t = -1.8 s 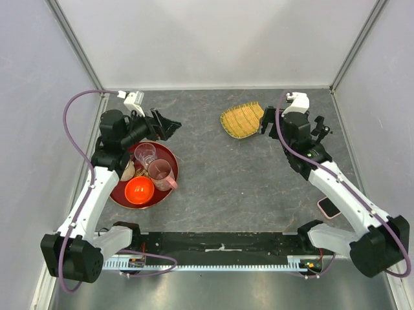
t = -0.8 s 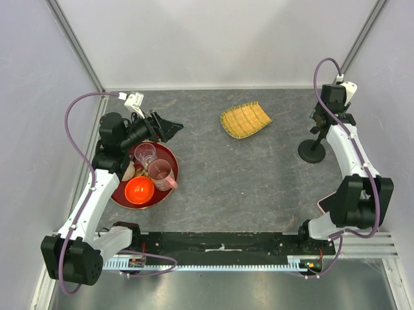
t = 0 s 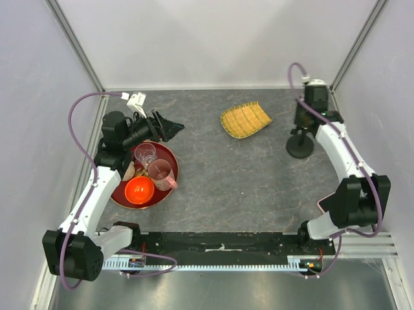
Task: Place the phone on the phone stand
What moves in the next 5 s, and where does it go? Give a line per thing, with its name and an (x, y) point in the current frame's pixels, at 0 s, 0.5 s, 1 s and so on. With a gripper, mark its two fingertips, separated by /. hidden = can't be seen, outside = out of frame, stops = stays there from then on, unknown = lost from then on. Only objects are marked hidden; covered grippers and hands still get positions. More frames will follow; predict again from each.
black phone stand: (301, 139) (229, 145) (219, 162) (222, 167) (224, 166) stops
robot's left gripper: (172, 124)/(183, 125) (175, 126)/(185, 127) (178, 128)/(188, 129) (180, 129)/(189, 130) (194, 142)/(200, 141) (212, 159)/(212, 159) (214, 165)/(214, 165) (216, 168)/(216, 168) (216, 168)/(217, 167) (206, 147)/(214, 146) (200, 144)/(209, 144)
robot's right gripper: (298, 119)/(300, 119) (218, 147)/(219, 145) (220, 162)/(221, 159) (218, 165)/(219, 162) (215, 164)/(219, 147) (223, 148)/(243, 134) (224, 159)/(241, 152) (231, 154)/(232, 154) (226, 155)/(245, 153) (289, 123)/(312, 133) (347, 166)/(357, 187)

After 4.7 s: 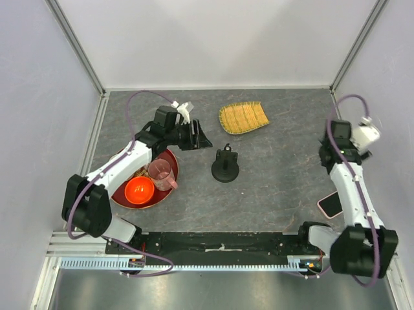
phone in pink case: (335, 203) (335, 203) (332, 200) (320, 191) (318, 190) (322, 195) (303, 187) (292, 179) (291, 177) (289, 176) (279, 165)
robot's left gripper: (203, 146)/(211, 145) (200, 144)/(208, 143) (199, 142)/(207, 141) (199, 142)/(206, 140) (199, 142)/(206, 140) (199, 143)/(206, 141) (200, 141)/(207, 140) (200, 142)/(207, 140) (199, 144)/(206, 142) (199, 144)/(206, 142) (195, 134)/(202, 135)
robot's right gripper: (333, 142)/(348, 161) (346, 188)/(352, 209) (338, 181)/(350, 200) (297, 155)/(313, 165) (299, 163)/(318, 174) (337, 180)/(343, 201) (294, 175)/(301, 194) (287, 173)/(301, 189) (291, 166)/(302, 184) (290, 169)/(301, 183) (272, 162)/(288, 170)

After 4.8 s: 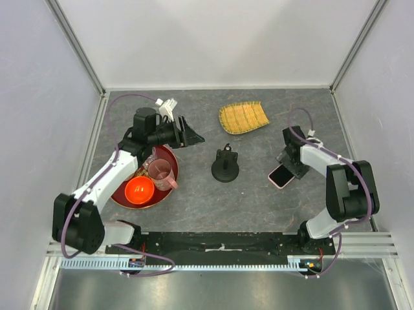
phone in pink case: (285, 174) (265, 145) (239, 143) (231, 142) (228, 147) (227, 164) (227, 169) (227, 169) (227, 169) (229, 168) (240, 163)
robot's left gripper: (196, 141)/(204, 140) (212, 141)/(216, 149) (220, 151)/(226, 164) (220, 154)/(223, 157) (223, 158)/(223, 158) (218, 170)/(218, 170) (216, 178)/(216, 178) (217, 174)/(217, 174) (217, 176)/(217, 176) (218, 173)/(217, 174) (214, 145)/(222, 154)
robot's right gripper: (282, 165)/(296, 176) (258, 139)/(276, 141) (229, 137)/(246, 140) (219, 137)/(236, 142) (230, 134)/(251, 128) (238, 167)/(245, 147) (238, 172)/(242, 154) (235, 178)/(239, 162) (231, 171)/(231, 165) (230, 165)/(230, 161) (267, 142)/(268, 141)

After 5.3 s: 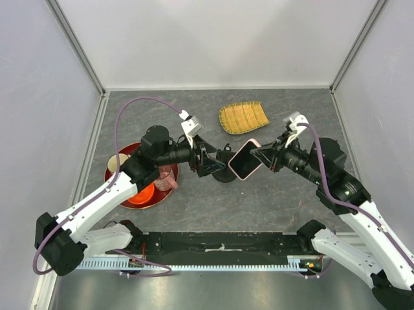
phone in pink case: (246, 159) (234, 167) (233, 166) (233, 168) (245, 157) (254, 151) (252, 153) (242, 158) (239, 155) stops
robot's left gripper: (217, 150)/(225, 164) (228, 171)/(227, 179) (225, 180)/(225, 181) (225, 182)/(225, 182) (219, 153)/(224, 163) (213, 154)/(222, 160) (212, 153)/(214, 154) (213, 150)/(216, 153) (216, 148)/(220, 151) (213, 149)/(220, 155) (215, 152)/(217, 153)
robot's right gripper: (252, 150)/(253, 149) (240, 154)/(241, 152) (230, 165)/(232, 156) (233, 166)/(233, 163) (245, 155)/(247, 153) (280, 137)/(282, 136) (251, 152)/(252, 150) (241, 151)/(242, 149) stops

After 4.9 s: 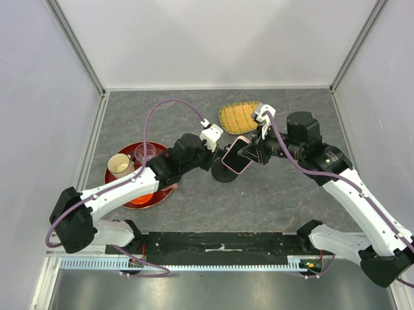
black phone stand: (225, 165) (225, 166) (226, 169) (226, 170) (226, 170) (226, 170) (226, 169) (225, 165) (220, 164) (213, 168) (210, 171)
phone in pink case: (238, 155) (230, 159) (214, 166) (212, 162) (212, 160) (214, 160) (218, 160) (223, 157) (216, 158) (209, 161) (206, 164)
robot's left gripper: (214, 152)/(218, 155) (216, 151)/(216, 151) (216, 152)/(216, 152) (217, 152)/(217, 152) (218, 152)/(218, 152) (218, 153)/(218, 153) (216, 150)/(216, 150) (215, 148)/(215, 148) (207, 147)/(207, 147) (201, 149)/(201, 149) (196, 154)/(196, 154)
robot's right gripper: (239, 151)/(240, 149) (232, 158)/(233, 156) (213, 165)/(213, 163) (210, 158)/(210, 156) (213, 157)/(213, 155) (213, 157)/(212, 155) (216, 157)/(216, 155) (226, 153)/(228, 152) (221, 151)/(222, 150) (214, 151)/(216, 150) (209, 155)/(211, 154)

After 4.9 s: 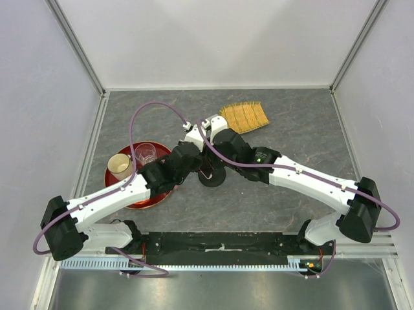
black phone stand: (211, 170) (206, 172) (223, 161) (223, 161) (223, 161) (223, 161) (223, 161) (220, 160) (193, 133) (188, 115) (188, 115)
phone in pink case: (207, 163) (203, 165) (218, 151) (222, 150) (234, 149) (234, 150) (229, 150) (224, 147) hidden hidden hidden
robot's left gripper: (198, 153)/(198, 153) (184, 159)/(190, 160) (166, 162)/(176, 163) (187, 155)/(198, 160) (188, 132)/(198, 136) (190, 126)/(200, 131) (189, 128)/(198, 133) (183, 126)/(193, 130) (161, 122)/(171, 123) (149, 121)/(162, 121) (141, 120)/(154, 119)
robot's right gripper: (210, 155)/(212, 154) (204, 157)/(206, 156) (218, 146)/(222, 144) (232, 151)/(245, 143) (237, 151)/(258, 139) (226, 150)/(245, 137) (220, 148)/(241, 139) (217, 140)/(237, 136) (183, 110)/(201, 106) (180, 89)/(198, 87) (182, 87)/(200, 88)

